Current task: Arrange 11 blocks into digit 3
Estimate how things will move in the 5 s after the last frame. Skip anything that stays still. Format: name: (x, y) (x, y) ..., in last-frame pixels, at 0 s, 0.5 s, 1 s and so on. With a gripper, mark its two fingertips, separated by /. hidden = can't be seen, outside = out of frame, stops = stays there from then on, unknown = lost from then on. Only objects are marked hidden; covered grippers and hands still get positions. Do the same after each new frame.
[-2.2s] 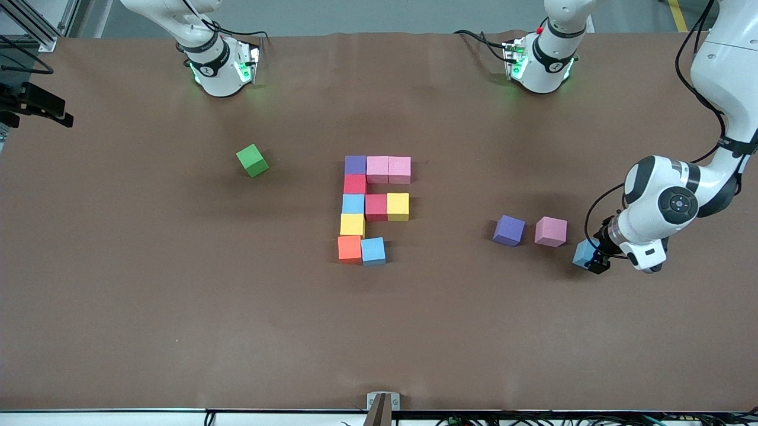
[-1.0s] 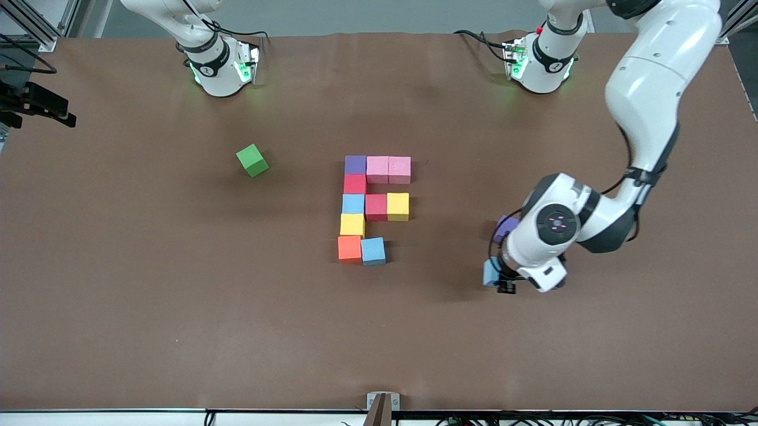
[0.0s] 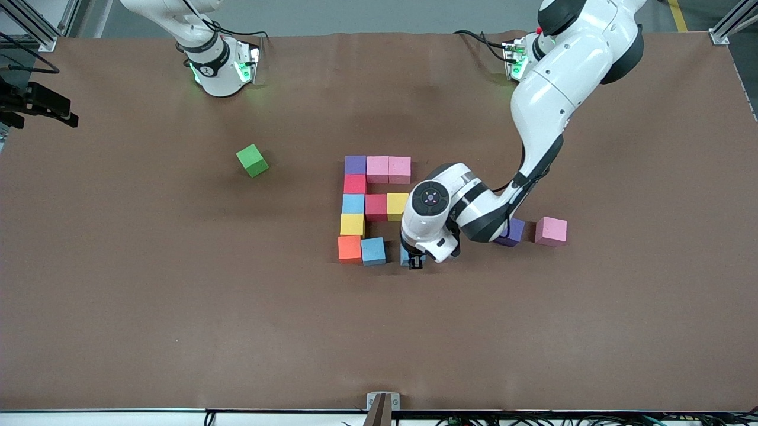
light blue block: (412, 253) (400, 252) stops
robot's left gripper: (412, 262)/(411, 243) (399, 260)/(398, 241) (397, 261)/(396, 242) (394, 263)/(393, 241) (394, 271)/(392, 242) (399, 259)/(400, 228) (461, 266)/(479, 240) (479, 267)/(502, 244) (479, 267)/(502, 244) (487, 266)/(513, 247) (488, 266)/(514, 247)

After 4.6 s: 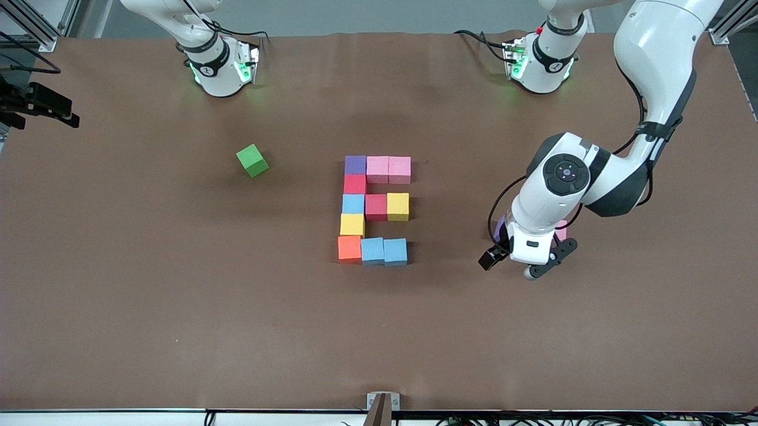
robot's left gripper: (487, 266)/(513, 247) (488, 266)/(514, 247) (488, 266)/(514, 247) (492, 263)/(522, 249) (492, 263)/(522, 249) (494, 263)/(525, 250) (549, 281)/(584, 276) (572, 274)/(610, 274) (618, 247)/(662, 247) (642, 227)/(688, 229) (646, 209)/(695, 212)

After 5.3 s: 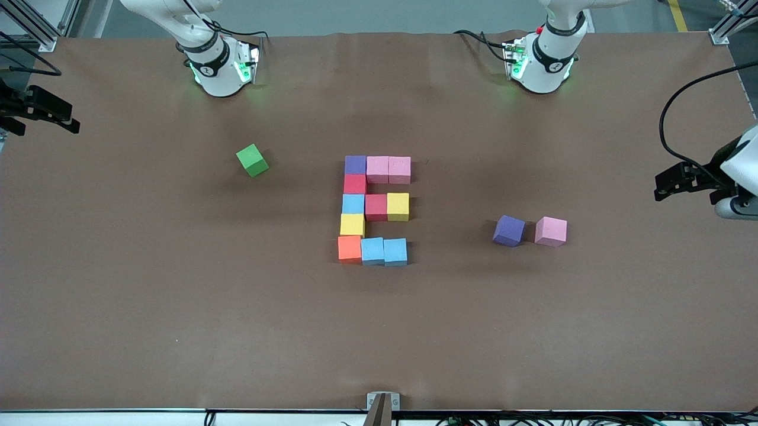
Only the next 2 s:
robot's left gripper: (656, 198)/(707, 201) (662, 187)/(713, 190) (676, 173)/(725, 175) (680, 163)/(731, 166) (674, 163)/(727, 167)

